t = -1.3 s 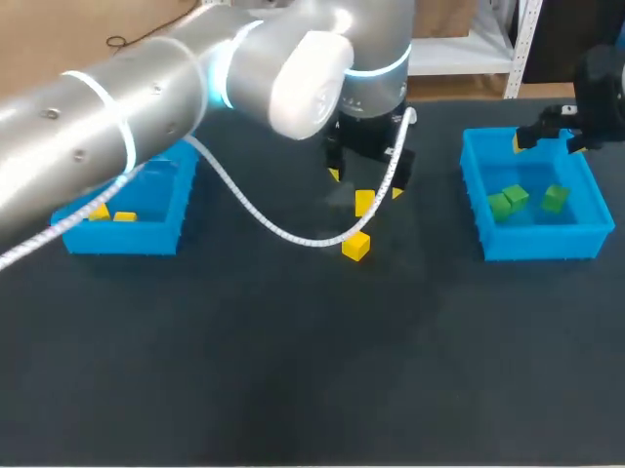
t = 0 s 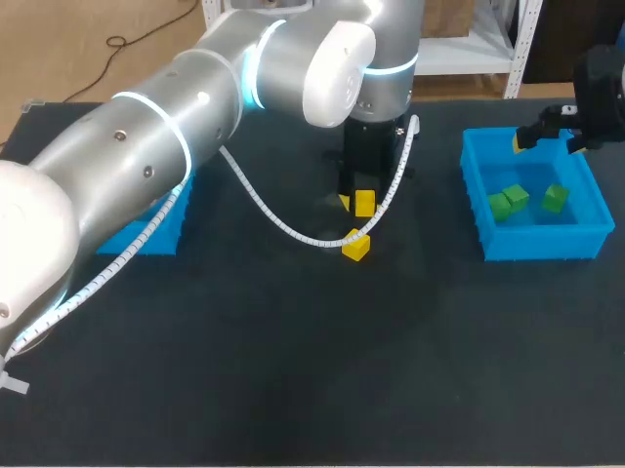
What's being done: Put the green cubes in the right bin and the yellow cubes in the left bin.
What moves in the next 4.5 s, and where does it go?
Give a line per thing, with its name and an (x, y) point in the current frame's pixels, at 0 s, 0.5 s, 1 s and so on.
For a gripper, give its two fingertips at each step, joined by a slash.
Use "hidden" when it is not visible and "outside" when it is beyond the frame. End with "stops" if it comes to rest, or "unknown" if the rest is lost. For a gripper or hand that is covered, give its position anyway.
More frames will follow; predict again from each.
yellow cube: (365, 203) (278, 183) (191, 163) (136, 188) (137, 206) stops
yellow cube: (355, 245) (355, 245) (355, 245) (355, 245) (355, 245) (355, 245) (355, 245) (355, 245) (355, 245) (340, 188)
robot's left gripper: (348, 208)/(374, 215) (320, 155)/(338, 162) (176, 119)/(197, 124) (113, 166)/(153, 171) (222, 146)/(277, 163) (308, 193)/(351, 224) (320, 217)/(361, 246) (336, 231)/(375, 261) (339, 241)/(371, 267) (338, 203)/(352, 213)

